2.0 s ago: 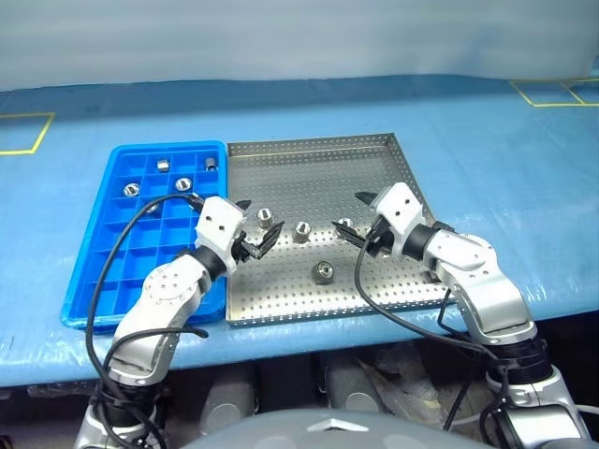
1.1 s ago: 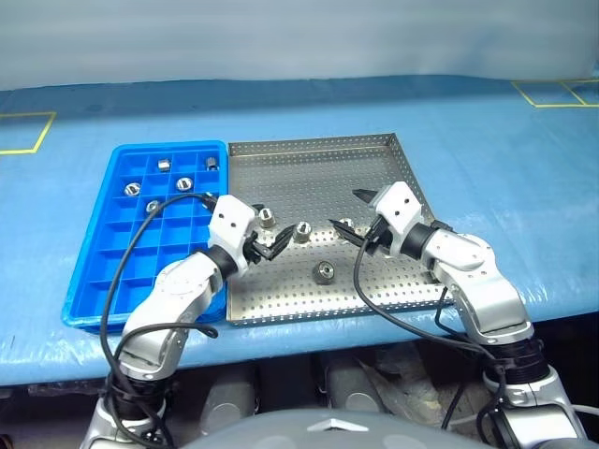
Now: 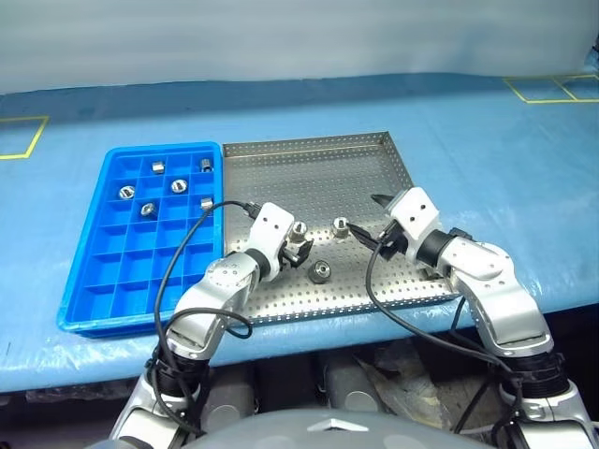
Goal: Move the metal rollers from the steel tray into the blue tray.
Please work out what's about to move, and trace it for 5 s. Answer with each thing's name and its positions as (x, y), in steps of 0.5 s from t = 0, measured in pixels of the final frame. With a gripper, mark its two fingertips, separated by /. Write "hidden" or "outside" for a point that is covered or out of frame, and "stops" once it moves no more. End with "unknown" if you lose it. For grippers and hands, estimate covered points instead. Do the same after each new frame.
metal roller: hidden (261, 218) (259, 219) (265, 218) (272, 217) (273, 217) (251, 220) (245, 221) stops
metal roller: (320, 271) (320, 271) (318, 271) (323, 272) (329, 273) (329, 273) (312, 270) stops
metal roller: (341, 227) (341, 227) (339, 226) (344, 228) (351, 229) (353, 229) (330, 224) (323, 223) stops
left gripper: (284, 223)/(314, 239) (291, 226)/(318, 240) (291, 225)/(312, 234) (266, 214)/(290, 221) (235, 200)/(261, 206) (254, 192)/(277, 200) (285, 214)/(309, 222) (287, 220)/(309, 227) (277, 219)/(299, 226) (274, 215)/(295, 221) (274, 212)/(296, 216)
right gripper: (371, 195)/(346, 224) (369, 195)/(343, 223) (369, 196)/(343, 224) (360, 195)/(335, 222) (349, 194)/(326, 222) (345, 194)/(322, 222) (373, 200)/(346, 226) (378, 199)/(350, 225) (373, 197)/(346, 224) stops

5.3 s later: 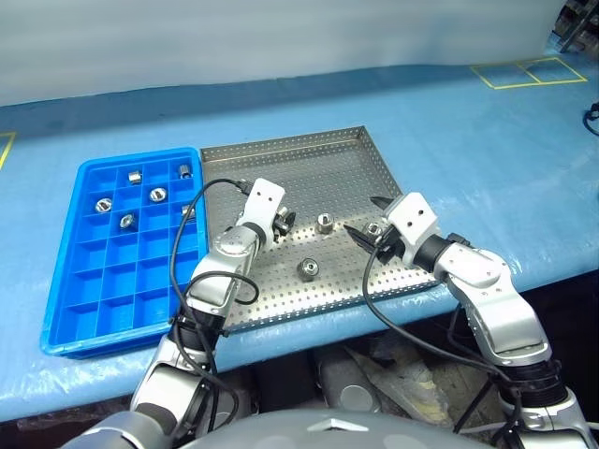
metal roller: (282, 216) (284, 215) (255, 218) (182, 224) (118, 234) hidden hidden (107, 242) (106, 244) (101, 247) (100, 248)
metal roller: (244, 221) (245, 221) (248, 220) (254, 220) (265, 218) (266, 218) (266, 218) (258, 219) (250, 220) stops
metal roller: (308, 269) (308, 269) (310, 270) (317, 271) (326, 271) (327, 272) (328, 272) (322, 271) (316, 270) stops
metal roller: (325, 224) (325, 224) (328, 224) (336, 225) (347, 227) (348, 228) (349, 228) (341, 227) (334, 225) stops
left gripper: (274, 210)/(296, 213) (276, 211)/(296, 216) (248, 214)/(268, 220) (175, 222)/(197, 227) (110, 231)/(134, 236) (129, 212)/(158, 214) (147, 194)/(181, 192) (207, 200)/(238, 201) (241, 211)/(266, 213) stops
right gripper: (370, 198)/(343, 225) (370, 198)/(343, 225) (363, 200)/(338, 228) (346, 203)/(324, 234) (330, 200)/(310, 234) (332, 203)/(311, 235) (333, 205)/(311, 237) (342, 206)/(318, 236) (349, 205)/(325, 236) (347, 205)/(322, 234) (344, 203)/(319, 232)

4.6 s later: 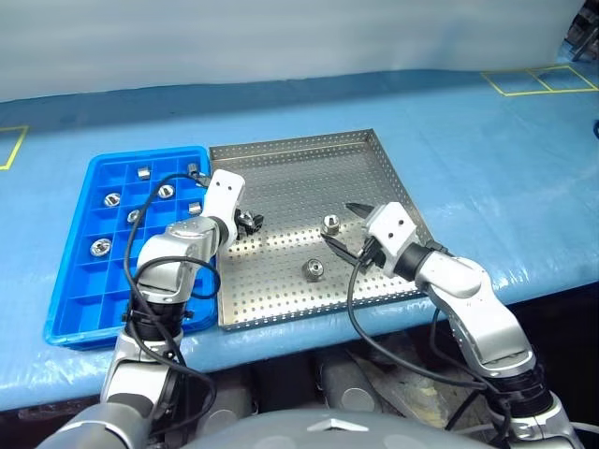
metal roller: (100, 248) (100, 248) (102, 248) (101, 249) (100, 248) hidden (120, 234) (120, 234) (96, 250) (75, 267) (65, 276)
metal roller: (246, 221) (246, 220) (245, 220) (249, 222) (208, 210) (139, 224) (130, 254) hidden (121, 283) (108, 295) (100, 302)
metal roller: (313, 270) (313, 270) (313, 270) (313, 270) (313, 270) (319, 271) (325, 272) (326, 272) (309, 270) (294, 267) (285, 263)
metal roller: (330, 224) (330, 224) (330, 224) (330, 224) (330, 224) (338, 226) (345, 228) (346, 228) (327, 224) (311, 222) (303, 222)
metal roller: hidden hidden hidden hidden hidden (392, 240) (394, 241) hidden (368, 234) (356, 229) (348, 227)
left gripper: (239, 212)/(263, 216) (240, 211)/(266, 215) (240, 211)/(263, 215) (244, 215)/(267, 221) (202, 204)/(225, 210) (130, 220)/(157, 222) (119, 248)/(147, 250) (185, 211)/(218, 220) (274, 237)/(298, 259) (294, 249)/(314, 269) (291, 250)/(306, 265)
right gripper: (345, 205)/(320, 234) (343, 203)/(318, 232) (343, 203)/(318, 232) (343, 202)/(318, 231) (337, 205)/(313, 236) (326, 209)/(304, 240) (321, 208)/(300, 241) (335, 209)/(314, 241) (377, 216)/(353, 246) (384, 216)/(358, 245) (379, 212)/(353, 242)

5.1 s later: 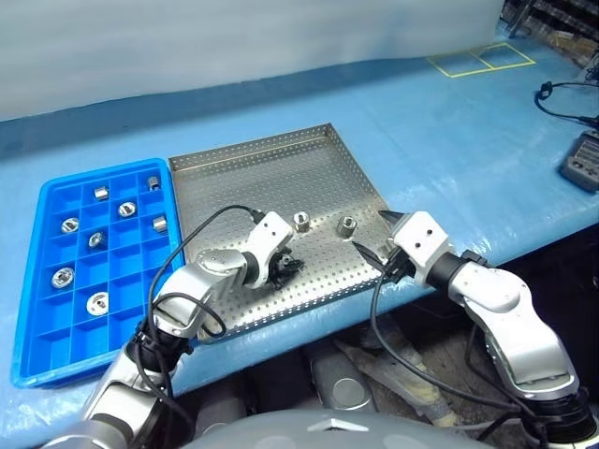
metal roller: (63, 278) hidden (133, 224) (131, 226) (131, 226) (129, 226) (116, 235) (114, 236) (113, 236) (115, 235) (125, 228)
metal roller: (98, 304) hidden (157, 257) (156, 257) (156, 256) (154, 257) (142, 266) (140, 267) (140, 267) (141, 265) (149, 260)
metal roller: (284, 263) (184, 210) (59, 268) (70, 283) hidden hidden (96, 307) (95, 309) (95, 308) hidden hidden
metal roller: (301, 222) (312, 223) (352, 230) (357, 231) (358, 231) hidden (343, 228) (342, 227) (331, 210) (271, 188) (212, 197)
metal roller: (346, 226) hidden (405, 250) (401, 248) (402, 249) hidden hidden hidden hidden hidden (398, 248)
left gripper: (290, 250)/(304, 264) (180, 198)/(206, 199) (53, 251)/(88, 251) (66, 265)/(96, 267) (105, 258)/(147, 263) (224, 203)/(256, 218) (259, 210)/(287, 231) (261, 218)/(288, 241) (241, 220)/(269, 241) (177, 215)/(212, 233) (136, 218)/(176, 234)
right gripper: (378, 211)/(352, 241) (325, 228)/(307, 260) (304, 227)/(289, 261) (301, 227)/(287, 262) (310, 225)/(294, 254) (343, 203)/(318, 211) (354, 218)/(333, 226) (352, 221)/(331, 234) (340, 204)/(319, 216) (281, 181)/(259, 196) (220, 187)/(203, 208)

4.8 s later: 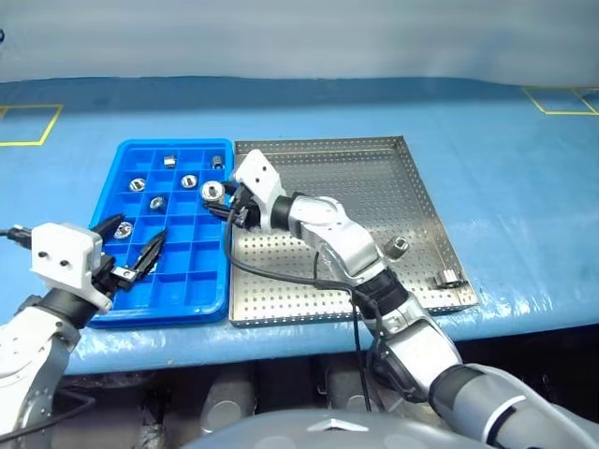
metal roller: (123, 230) (129, 225) (136, 221) (147, 215) (168, 204) (188, 195) (201, 189) (191, 194) (181, 197) (164, 205) (139, 218)
metal roller: (147, 262) (153, 258) (159, 254) (168, 248) (187, 238) (205, 230) (218, 225) (211, 226) (197, 231) hidden (159, 249)
metal roller: hidden hidden hidden (124, 277) (139, 266) (157, 254) (170, 246) (163, 249) (149, 256) (135, 267) (113, 285)
metal roller: (212, 193) (211, 203) (209, 211) (205, 213) (206, 209) (204, 199) (197, 187) (213, 188) (222, 197) (214, 209) hidden
metal roller: (396, 247) (401, 250) (406, 253) (415, 259) (435, 271) (454, 284) (467, 295) (460, 289) (447, 280) hidden (409, 257)
left gripper: (124, 214)/(167, 229) (153, 225)/(191, 242) (171, 237)/(208, 253) (170, 257)/(208, 265) (158, 280)/(200, 284) (154, 283)/(196, 286) (164, 270)/(205, 276) (167, 265)/(209, 271) (166, 262)/(208, 269) (189, 236)/(227, 246) (232, 200)/(264, 218)
right gripper: (221, 183)/(203, 204) (219, 193)/(203, 214) (216, 201)/(202, 222) (212, 203)/(199, 224) (214, 198)/(201, 219) (212, 189)/(198, 209) (206, 177)/(191, 198) (222, 178)/(208, 199) (235, 182)/(221, 210) (288, 185)/(270, 204) (362, 193)/(341, 201)

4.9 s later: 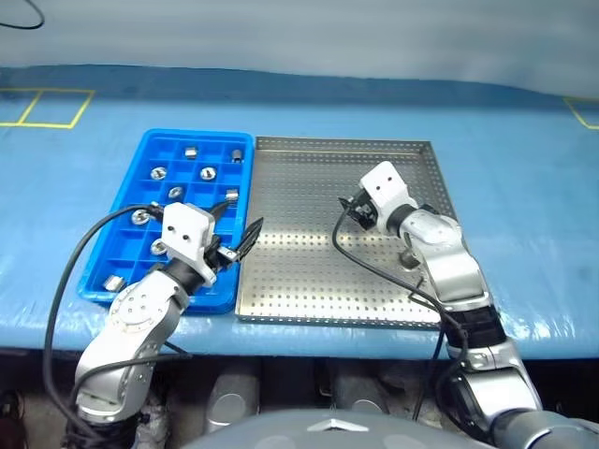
metal roller: (140, 217) (131, 223) (122, 228) (114, 233) (114, 234) hidden (144, 216) (168, 205) (178, 199) (171, 201) (167, 203)
metal roller: (160, 248) (153, 253) (145, 258) (139, 262) (139, 263) hidden (165, 247) (185, 237) (194, 232) (188, 233) (183, 234)
metal roller: (114, 283) (107, 291) (100, 299) (94, 305) (94, 306) hidden (119, 283) (139, 266) (148, 259) (141, 263) hidden
metal roller: hidden hidden hidden (172, 230) (173, 230) (181, 226) (199, 219) (220, 212) (229, 208) (224, 210) (217, 211)
metal roller: (410, 258) (405, 253) (400, 247) (396, 243) (350, 227) (245, 222) (190, 246) (191, 246) (197, 250) (204, 263) (201, 273)
left gripper: (230, 200)/(263, 218) (238, 202)/(269, 220) (246, 203)/(275, 222) (251, 204)/(279, 223) (213, 201)/(245, 219) (123, 217)/(165, 227) (70, 251)/(119, 253) (75, 269)/(125, 269) (80, 277)/(131, 276) (89, 268)/(139, 269) (151, 230)/(193, 239)
right gripper: (359, 190)/(338, 198) (372, 204)/(352, 214) (385, 218)/(365, 230) (396, 229)/(377, 243) (352, 214)/(332, 232) (249, 209)/(226, 235) (195, 233)/(174, 262) (196, 234)/(178, 262) (202, 238)/(187, 265) (205, 235)/(194, 264) (252, 194)/(241, 223)

